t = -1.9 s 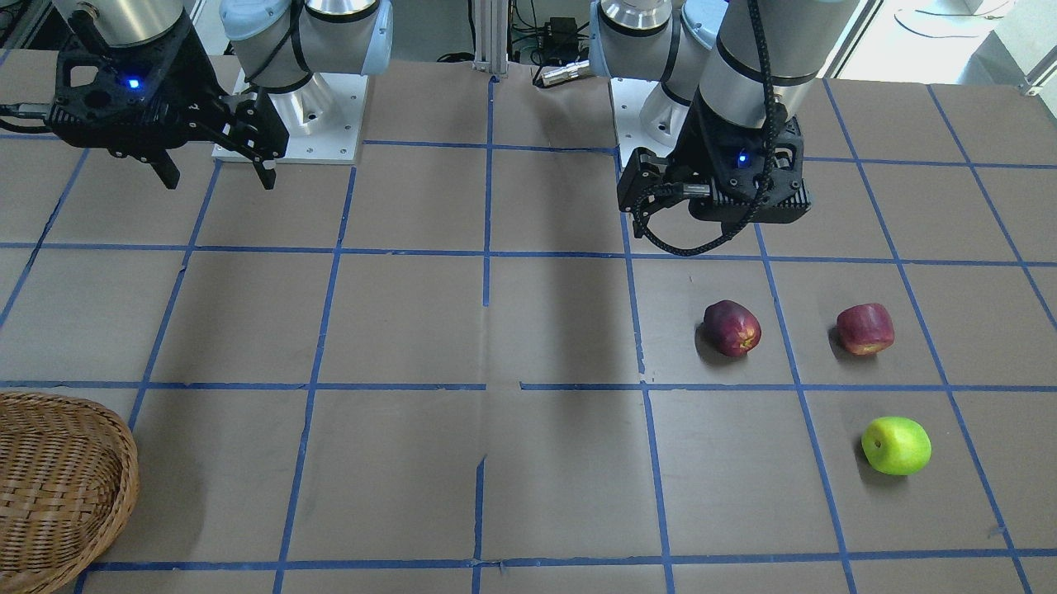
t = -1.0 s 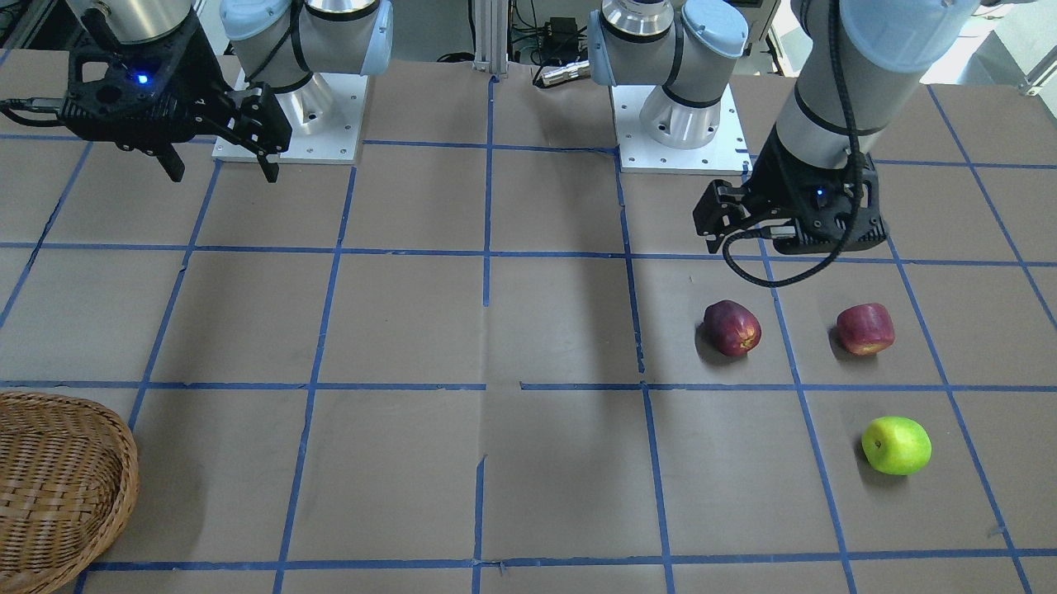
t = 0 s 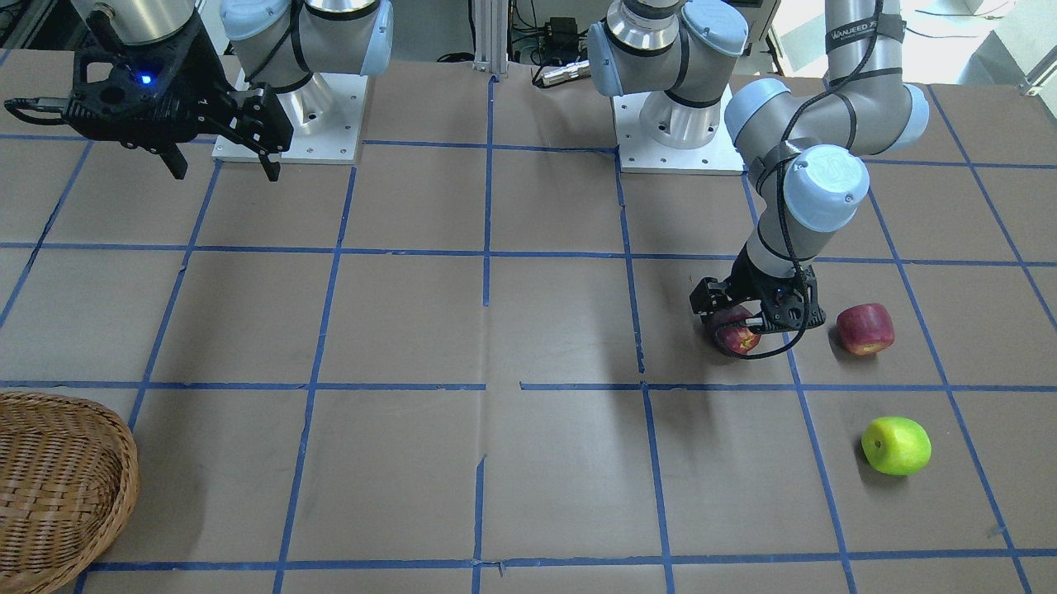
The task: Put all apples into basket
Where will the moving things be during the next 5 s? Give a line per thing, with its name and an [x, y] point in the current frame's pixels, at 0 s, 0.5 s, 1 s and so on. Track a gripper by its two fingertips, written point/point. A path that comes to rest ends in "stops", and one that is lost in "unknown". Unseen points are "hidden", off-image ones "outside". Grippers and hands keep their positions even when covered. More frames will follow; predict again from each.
dark red apple: [732, 328] [732, 331] [733, 334] [669, 344] [587, 356] [506, 368] [486, 371] stops
robot's left gripper: [760, 311]/[704, 318] [755, 324]/[702, 330] [751, 329]/[706, 334] [698, 342]/[652, 352] [572, 352]/[527, 369] [513, 357]/[463, 373] [542, 361]/[485, 379] [677, 343]/[616, 355] [815, 324]/[750, 323] [903, 327]/[842, 320] [902, 325]/[845, 320]
robot's right gripper: [273, 178]/[188, 177] [272, 178]/[187, 176] [271, 179]/[186, 176] [271, 179]/[185, 177] [275, 186]/[191, 184] [279, 191]/[197, 189] [273, 200]/[190, 198] [319, 266]/[239, 270] [455, 329]/[385, 346] [501, 354]/[441, 373] [514, 355]/[457, 375]

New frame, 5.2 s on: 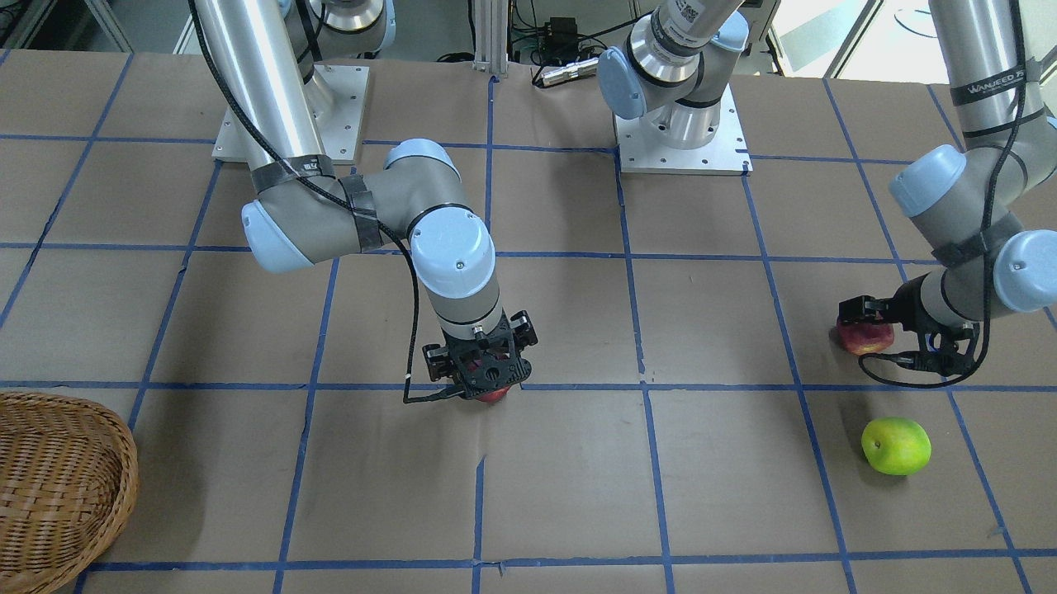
dark red apple: [486, 371] [360, 388] [234, 404] [107, 420] hidden hidden hidden hidden hidden hidden hidden
red apple: [864, 328] [845, 333] [827, 337] [808, 341] [668, 358] [526, 375] [511, 376] [497, 378] stops
robot's left gripper: [897, 325]/[842, 320] [886, 329]/[833, 324] [876, 329]/[833, 326] [806, 340]/[759, 344] [670, 347]/[624, 363] [541, 360]/[498, 380] [512, 362]/[468, 382] [538, 369]/[483, 393] [652, 370]/[593, 388] [796, 366]/[733, 372] [911, 386]/[848, 384]
robot's right gripper: [515, 356]/[459, 376] [508, 362]/[460, 379] [403, 368]/[342, 377] [129, 419]/[55, 415] outside outside outside outside [111, 444]/[21, 446] [375, 397]/[297, 408] [511, 366]/[447, 385]

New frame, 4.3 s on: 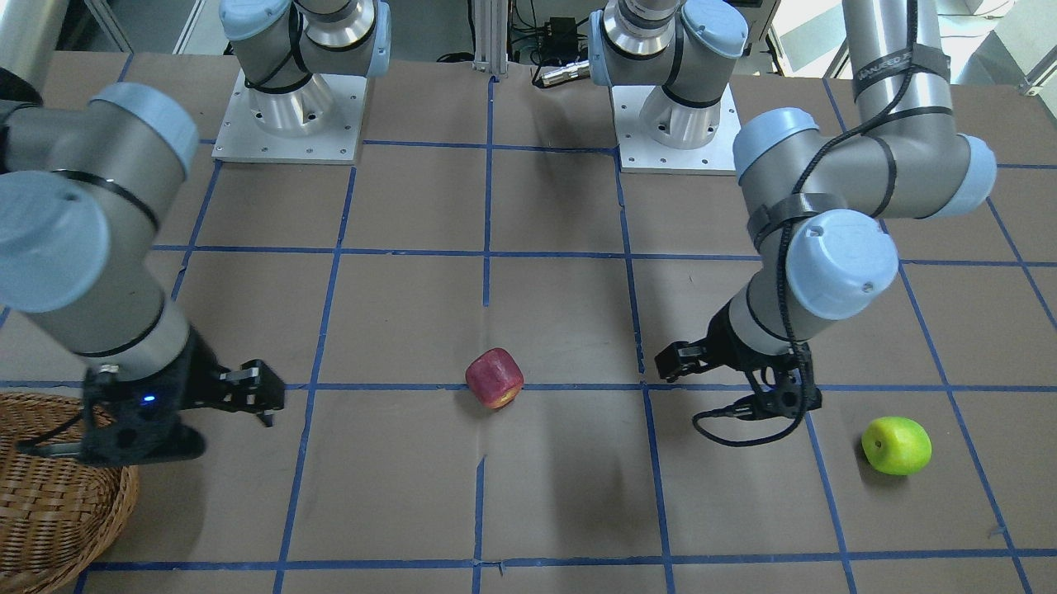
red apple: [494, 378] [494, 378] [494, 378] [484, 382] [441, 399] [399, 415] [250, 445] [83, 474] hidden hidden hidden
green apple: [895, 445] [895, 445] [895, 445] [888, 442] [858, 429] [828, 416] [733, 394] [584, 372] [497, 369] stops
robot's left gripper: [732, 364]/[671, 375] [872, 373]/[810, 374] [935, 410]/[872, 402] [934, 454]/[873, 445] [921, 461]/[865, 451] [885, 445]/[842, 439] [761, 401]/[717, 402] [603, 376]/[559, 387] [520, 371]/[477, 383] [519, 371]/[461, 385] [523, 356]/[457, 364]
robot's right gripper: [263, 421]/[178, 430] [472, 371]/[403, 387] [525, 364]/[465, 384] [525, 372]/[468, 391] [522, 379]/[469, 397] [496, 400]/[447, 413] [291, 468]/[224, 468] [80, 499]/[11, 496] [1, 518]/outside outside outside

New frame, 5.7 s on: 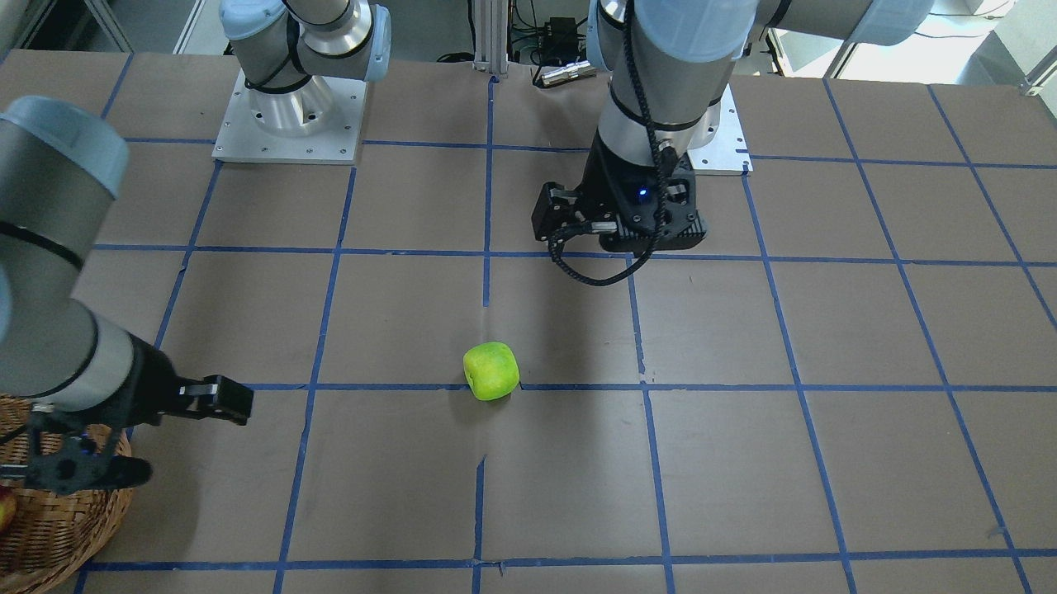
green apple: [491, 371] [491, 371] [491, 371] [490, 373] [490, 376] [489, 379] [388, 399] [175, 435] [66, 459] [43, 471] [50, 480]
robot's left gripper: [628, 255]/[554, 258] [710, 218]/[633, 213] [734, 210]/[656, 203] [727, 203]/[646, 193] stops
robot's right gripper: [230, 418]/[150, 418] [413, 395]/[341, 396] [509, 366]/[446, 371] [536, 370]/[477, 379] [527, 375]/[469, 383] [515, 378]/[471, 384] [470, 407]/[418, 410] [229, 460]/[165, 454] [91, 472]/[27, 467] [72, 492]/[10, 487] [74, 485]/outside

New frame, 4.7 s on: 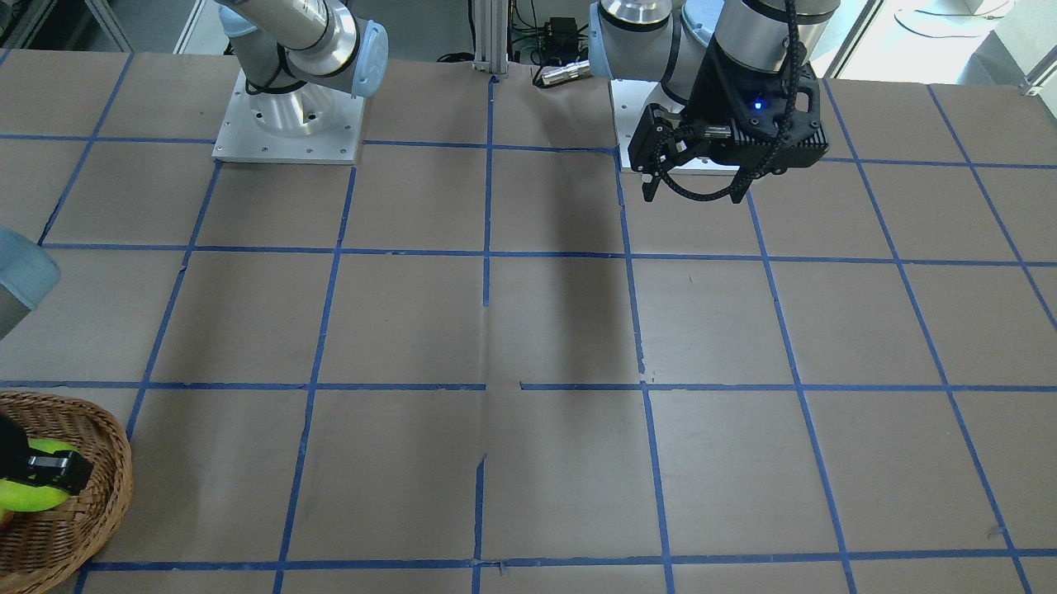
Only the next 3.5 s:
green apple: [35, 475] [60, 483] [67, 483] stops
robot's right gripper: [74, 491]/[12, 487] [67, 478]/outside [93, 386]/[5, 387] [197, 278]/[112, 277] [275, 230]/[192, 228] [276, 202]/[192, 199] [272, 190]/[187, 186] [271, 188]/[186, 185]

